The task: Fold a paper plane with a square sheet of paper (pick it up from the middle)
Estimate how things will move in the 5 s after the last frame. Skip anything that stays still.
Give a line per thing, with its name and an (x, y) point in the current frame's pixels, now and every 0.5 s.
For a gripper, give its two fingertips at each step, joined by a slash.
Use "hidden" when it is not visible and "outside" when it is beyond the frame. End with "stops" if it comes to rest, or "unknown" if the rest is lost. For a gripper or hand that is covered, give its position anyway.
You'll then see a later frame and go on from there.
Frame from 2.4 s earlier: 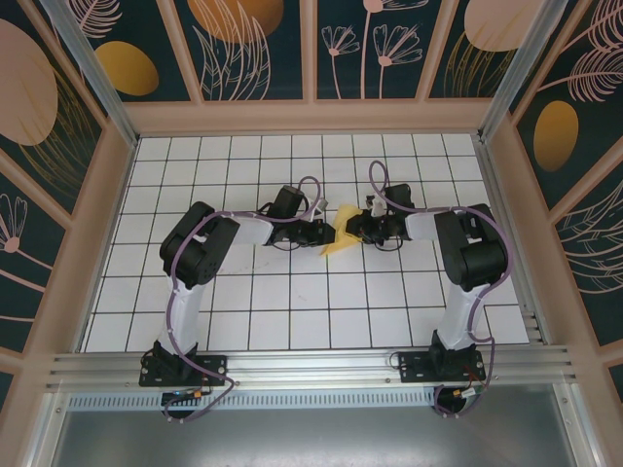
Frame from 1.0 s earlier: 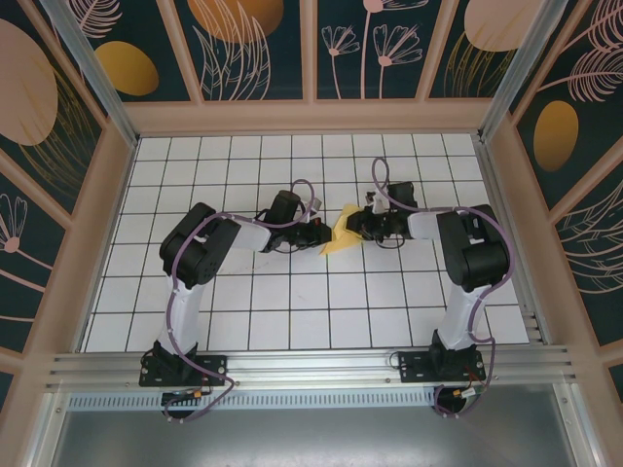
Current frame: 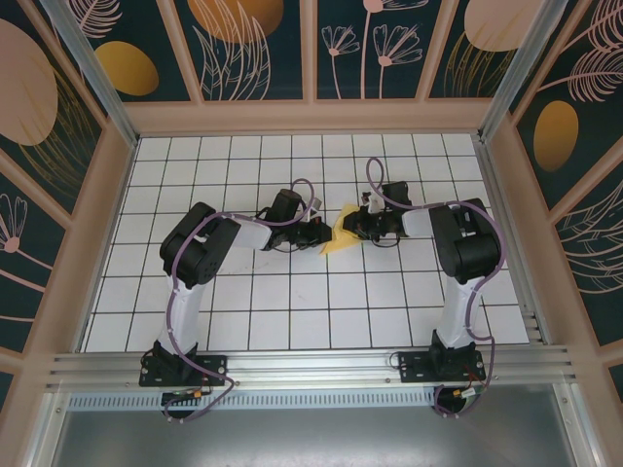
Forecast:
robot's left gripper: (332, 238)/(333, 238) (321, 231)/(326, 229) (334, 229)/(338, 227) (333, 241)/(337, 240) (331, 242)/(335, 241) (330, 244)/(333, 243) (326, 248)/(329, 247) (325, 250)/(328, 249) (318, 254)/(319, 254) (328, 238)/(328, 238) (327, 247)/(328, 247)

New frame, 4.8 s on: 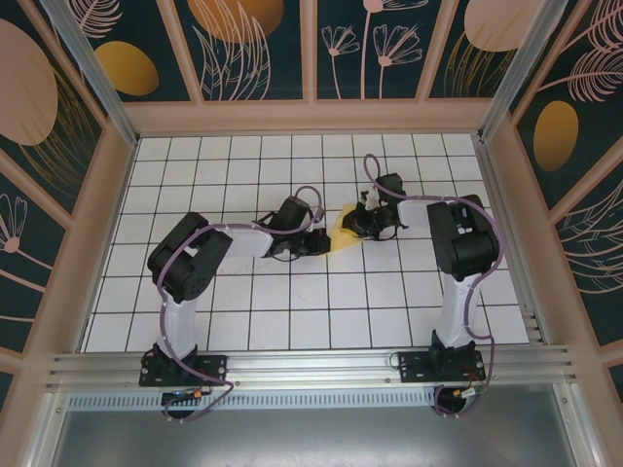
robot's right gripper: (342, 229)/(344, 231) (340, 227)/(343, 229) (332, 229)/(334, 230) (331, 237)/(333, 238) (332, 237)/(333, 238) (332, 237)/(332, 237) (344, 222)/(344, 222) (353, 209)/(354, 209) (369, 193)/(369, 193) (328, 227)/(329, 227) (338, 227)/(338, 228)

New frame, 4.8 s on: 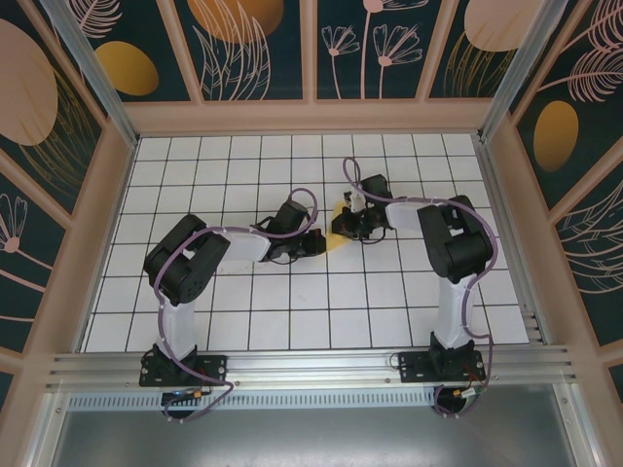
yellow folded paper: (344, 225) (344, 225) (344, 225) (344, 225) (343, 225) (343, 225) (342, 226) (339, 224) (333, 219) (328, 215) (286, 192)
robot's left gripper: (323, 247)/(324, 247) (323, 248)/(323, 248) (322, 248)/(323, 248) (322, 249)/(322, 249) (317, 257)/(317, 257) (307, 247)/(312, 247) (297, 229)/(314, 226) (318, 222)/(332, 220) (330, 221)/(337, 220) (332, 215)/(333, 215) (284, 176)/(285, 176)
robot's right gripper: (332, 231)/(332, 232) (356, 208)/(356, 208) (354, 198)/(354, 198) (331, 231)/(331, 231) (330, 232)/(330, 232) (332, 213)/(340, 217) (349, 214)/(356, 221) (347, 215)/(354, 222) (351, 210)/(357, 216) (359, 203)/(367, 211) (368, 193)/(384, 207)

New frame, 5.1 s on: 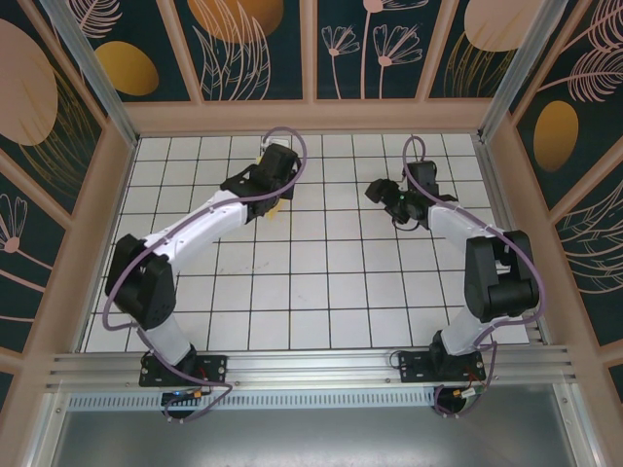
yellow folded paper: (274, 185) (265, 198) (284, 205) (292, 209) (298, 212) (299, 213) (314, 227) (314, 225) (308, 232) (306, 235) (307, 237)
robot's left gripper: (276, 175)/(276, 175) (272, 199)/(273, 199) (292, 203)/(293, 203) (301, 200)/(324, 204) (232, 209)/(261, 198) (224, 218)/(253, 203) (229, 217)/(258, 203) (231, 220)/(259, 206) (234, 221)/(261, 206) (246, 225)/(271, 210) (251, 225)/(275, 210)
robot's right gripper: (370, 193)/(386, 207) (379, 198)/(395, 212) (382, 200)/(398, 215) (380, 202)/(392, 213) (299, 213)/(304, 215) (287, 226)/(292, 228) (306, 242)/(311, 240) (302, 228)/(309, 228) (295, 238)/(301, 237) (309, 224)/(317, 224) (314, 255)/(318, 256)

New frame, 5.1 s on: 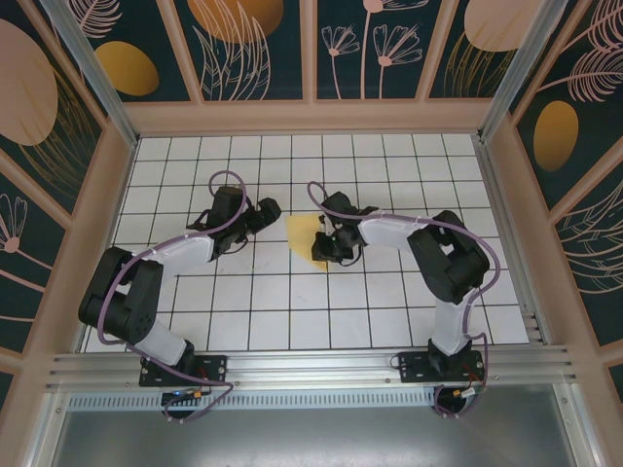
yellow folded paper: (308, 237) (306, 231) (309, 230) (312, 230) (312, 230) (312, 230) (312, 230) (314, 228) (313, 227) (307, 224) (303, 220)
robot's left gripper: (251, 225)/(275, 210) (256, 228)/(277, 213) (269, 237)/(286, 222) (287, 243)/(300, 231) (297, 240)/(307, 228) (299, 239)/(310, 226) (298, 240)/(309, 228) (307, 233)/(309, 231) (305, 233)/(306, 232) (302, 227)/(303, 227) (304, 223)/(305, 223)
robot's right gripper: (316, 258)/(321, 258) (322, 238)/(326, 238) (317, 230)/(321, 231) (326, 230)/(330, 232) (328, 230)/(332, 232) (328, 230)/(332, 232) (329, 230)/(333, 232) (326, 226)/(334, 231) (325, 228)/(339, 226) (311, 237)/(321, 228) (310, 243)/(318, 234)

